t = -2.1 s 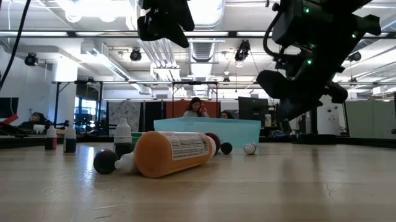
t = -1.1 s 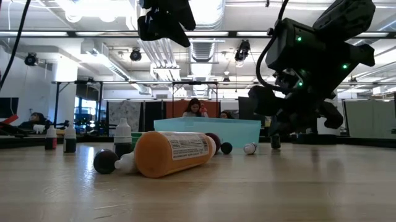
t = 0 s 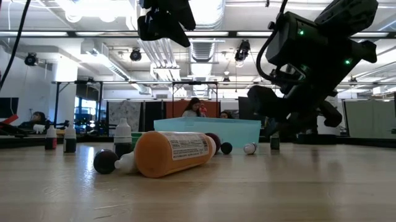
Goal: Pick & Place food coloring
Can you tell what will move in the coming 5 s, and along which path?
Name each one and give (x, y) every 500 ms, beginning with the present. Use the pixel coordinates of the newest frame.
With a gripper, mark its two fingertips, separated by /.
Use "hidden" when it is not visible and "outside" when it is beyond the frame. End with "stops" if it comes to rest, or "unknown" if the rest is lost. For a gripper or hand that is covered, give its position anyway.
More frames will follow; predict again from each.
small blue-label dropper bottle: (250, 149) (250, 149) (250, 149) (250, 149) (250, 149) (250, 149) (250, 149) (250, 149) (250, 149) (247, 144) (236, 121)
robot's left gripper: (188, 44)/(193, 33) (187, 43)/(193, 31) (184, 32)/(187, 18) (172, 35)/(177, 20) (155, 11)/outside outside (107, 25)/(112, 14) (98, 43)/(104, 32) (104, 38)/(110, 27) stops
robot's right gripper: (265, 137)/(276, 138) (259, 124)/(273, 127) (262, 108)/(273, 110) (264, 108)/(248, 102) (266, 135)/(244, 127) (267, 136)/(242, 130) (263, 155)/(238, 149) (257, 151)/(242, 148) (256, 157)/(246, 155) (254, 155)/(247, 154) (223, 119)/(223, 119)

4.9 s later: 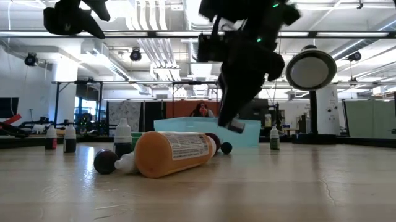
small blue-label dropper bottle: (233, 125) (247, 105) (259, 121) (265, 130) (261, 128) (260, 128) (266, 145) stops
robot's left gripper: (104, 36)/(110, 24) (106, 35)/(111, 23) (107, 34)/(112, 22) (107, 34)/(112, 22) (108, 33)/(113, 21) (108, 33)/(113, 21) (108, 35)/(113, 23) (108, 35)/(113, 23) (109, 35)/(114, 22) (109, 37)/(114, 25) (104, 54)/(108, 43)
robot's right gripper: (220, 125)/(220, 125) (236, 101)/(239, 103) (254, 126)/(257, 128) (254, 126)/(257, 128) (250, 122)/(253, 123) (248, 124)/(250, 125) (249, 120)/(252, 121) (250, 125)/(251, 127) (207, 69)/(209, 74) (283, 135)/(287, 137) (284, 142)/(289, 141)

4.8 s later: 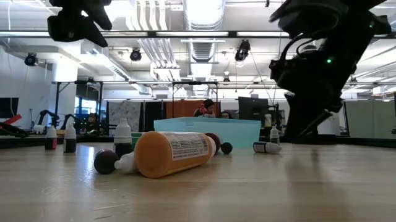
small blue-label dropper bottle: (267, 148) (267, 148) (267, 148) (267, 148) (267, 148) (267, 148) (268, 148) (299, 143) hidden hidden hidden
robot's left gripper: (107, 45)/(111, 34) (106, 55)/(110, 45) (107, 57)/(110, 48) (105, 61)/(109, 52) (105, 61)/(109, 52) (105, 61)/(109, 52) (105, 61)/(109, 52) (106, 60)/(110, 51) (109, 59)/(113, 50) stops
robot's right gripper: (286, 143)/(291, 142) (273, 141)/(277, 140) (273, 149)/(277, 147) (274, 152)/(278, 151) (269, 155)/(272, 153) (273, 157)/(275, 155) (277, 158)/(277, 156) (299, 151)/(299, 151) outside outside outside

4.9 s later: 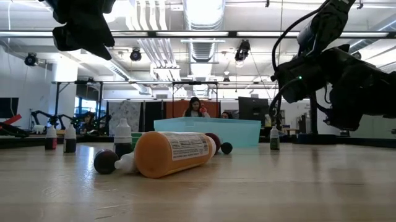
large red food coloring bottle: (207, 143) (207, 143) (207, 143) (207, 143) (207, 143) (207, 143) (205, 143) (203, 131) (202, 111) (195, 87) (169, 53)
robot's left gripper: (111, 57)/(115, 48) (111, 57)/(115, 48) (111, 56)/(115, 47) (111, 56)/(115, 46) (110, 56)/(114, 46) (110, 55)/(114, 45) (108, 55)/(112, 44) (107, 57)/(111, 47) (106, 61)/(109, 51) (121, 40)/(125, 27) outside
robot's right gripper: outside outside outside (372, 153)/(379, 151) (312, 122)/(307, 128) (220, 99)/(216, 99) (205, 127)/(221, 131) (199, 141)/(216, 144) (198, 144)/(212, 146) (176, 83)/(183, 89) (146, 41)/(154, 47)

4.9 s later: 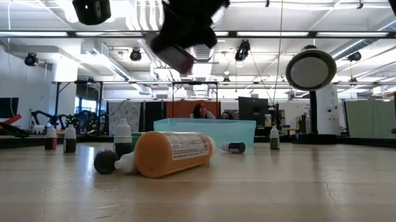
large red food coloring bottle: (170, 54) (167, 49) (164, 42) (161, 29) (158, 16) (156, 5) (155, 1) hidden hidden hidden hidden
robot's right gripper: (152, 48)/(159, 53) (150, 43)/(158, 48) (152, 38)/(160, 44) (149, 24)/(157, 31) (134, 6)/(140, 19) outside/(135, 1) outside/(137, 7) outside outside outside outside

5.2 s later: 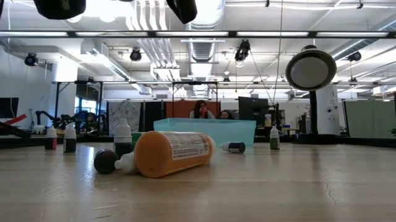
robot's left gripper: outside outside outside (93, 11)/outside (50, 18)/(47, 4) outside outside outside outside outside outside
robot's right gripper: outside outside outside outside/(132, 27) (119, 8)/(143, 39) (119, 9)/(144, 40) (122, 22)/(145, 49) (123, 29)/(144, 54) stops

